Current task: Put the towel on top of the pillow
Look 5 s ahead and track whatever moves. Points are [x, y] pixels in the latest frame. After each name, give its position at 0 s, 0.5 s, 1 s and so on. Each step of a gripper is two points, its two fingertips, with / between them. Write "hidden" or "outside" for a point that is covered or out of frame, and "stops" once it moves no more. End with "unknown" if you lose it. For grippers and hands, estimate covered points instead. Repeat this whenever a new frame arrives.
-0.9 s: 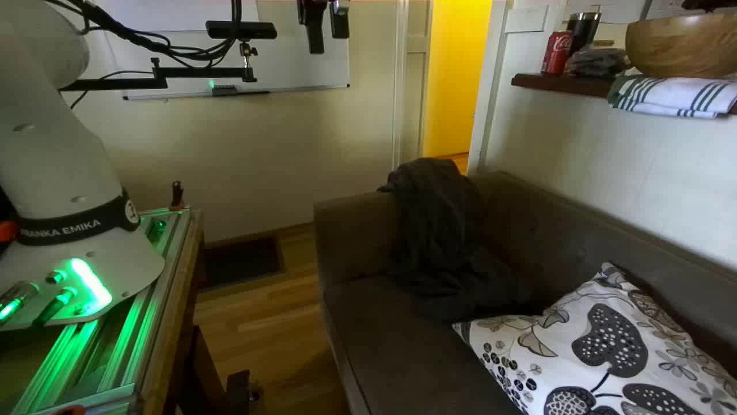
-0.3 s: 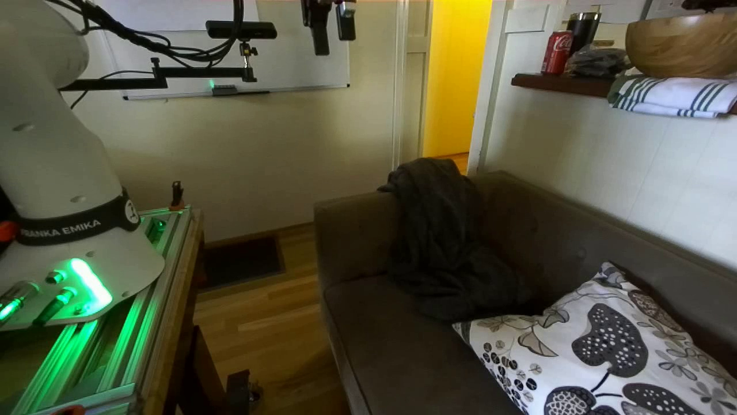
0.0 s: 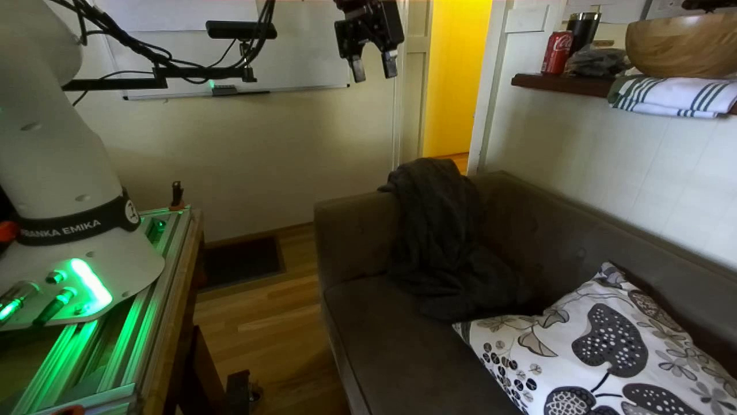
dark grey towel: [449, 244] [449, 244] [449, 244] [449, 244] [449, 245] [449, 246] [449, 247] [450, 246] [454, 237] [464, 208] [465, 194]
gripper: [393, 76]/[364, 81] [408, 117]/[379, 111] [422, 141]/[394, 133] [427, 144]/[400, 136] [441, 155]/[413, 150] [446, 174]/[419, 170] [434, 188]/[421, 186] [428, 184]/[424, 183] [454, 149]/[451, 148] [474, 70]/[470, 71] [464, 50]/[460, 50]

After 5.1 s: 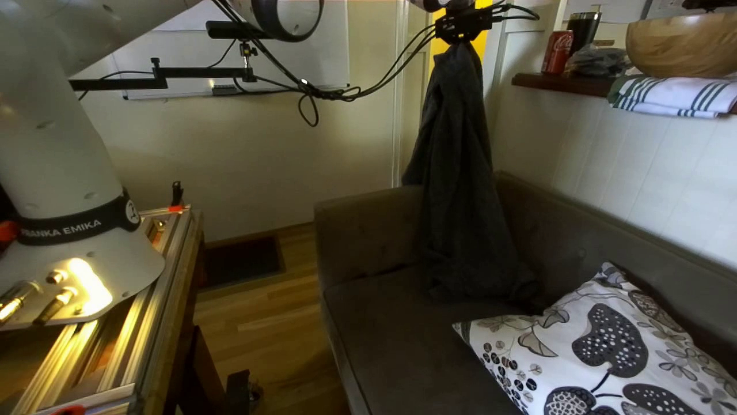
dark grey towel: [464, 191] [464, 169] [468, 141] [476, 133] [534, 133] [610, 141] [637, 166] [649, 217] [645, 298] [640, 330] [633, 339]
gripper: [465, 51]/[461, 52] [466, 10]/[462, 12] outside outside outside outside outside outside outside outside outside

